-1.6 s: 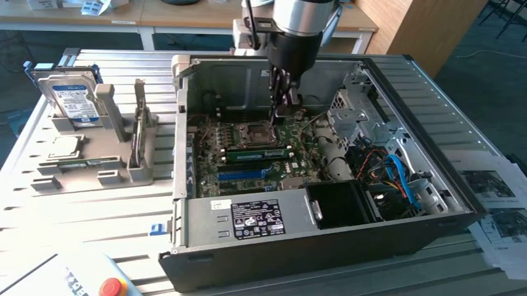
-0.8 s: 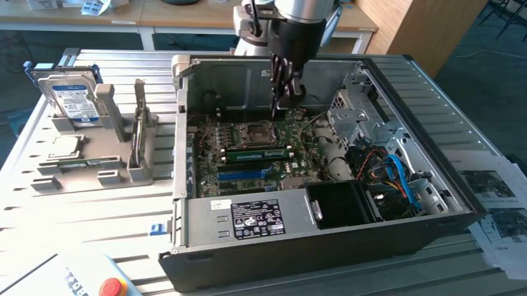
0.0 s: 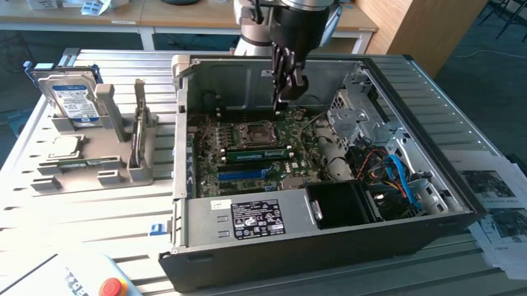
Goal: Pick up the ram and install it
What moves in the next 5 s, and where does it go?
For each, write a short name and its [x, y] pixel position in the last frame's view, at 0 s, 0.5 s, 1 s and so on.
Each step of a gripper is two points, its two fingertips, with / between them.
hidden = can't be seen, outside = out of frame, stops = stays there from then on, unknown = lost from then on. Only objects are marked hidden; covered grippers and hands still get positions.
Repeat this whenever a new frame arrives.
gripper: [282, 118]/[283, 124] [283, 114]/[283, 120] [283, 111]/[284, 116] [283, 111]/[284, 116] [283, 110]/[284, 116] [283, 110]/[284, 116] [283, 110]/[284, 116] [284, 112]/[284, 113] [284, 113]/[284, 113] [284, 113]/[284, 113] [289, 113]/[289, 114]

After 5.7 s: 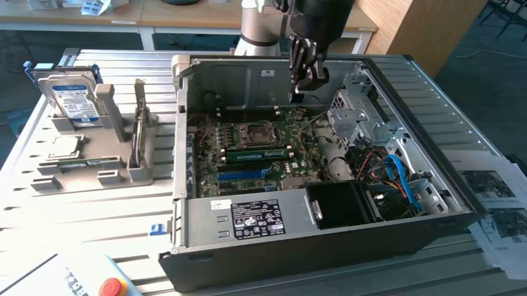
gripper: [300, 115]/[300, 115] [306, 116]/[306, 116] [308, 116]/[308, 116] [308, 116]/[308, 116] [307, 120]/[307, 120] [306, 124]/[306, 124] [305, 128]/[305, 128] [305, 131]/[305, 131] [304, 134]/[304, 134] [304, 136]/[304, 136] [303, 139]/[303, 139]

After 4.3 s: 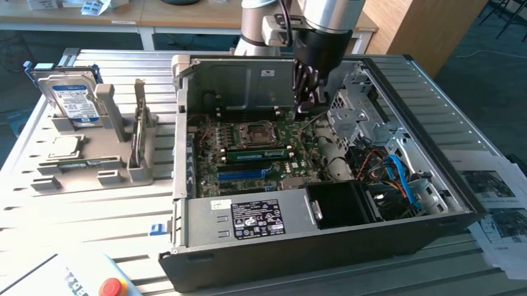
gripper: [304, 135]/[304, 135] [303, 138]/[303, 138] [303, 140]/[303, 141] [303, 143]/[303, 143] [302, 145]/[302, 145] [302, 148]/[302, 148] [302, 151]/[302, 151] [301, 153]/[301, 153] [301, 156]/[301, 156] [300, 158]/[300, 158] [300, 160]/[300, 160]

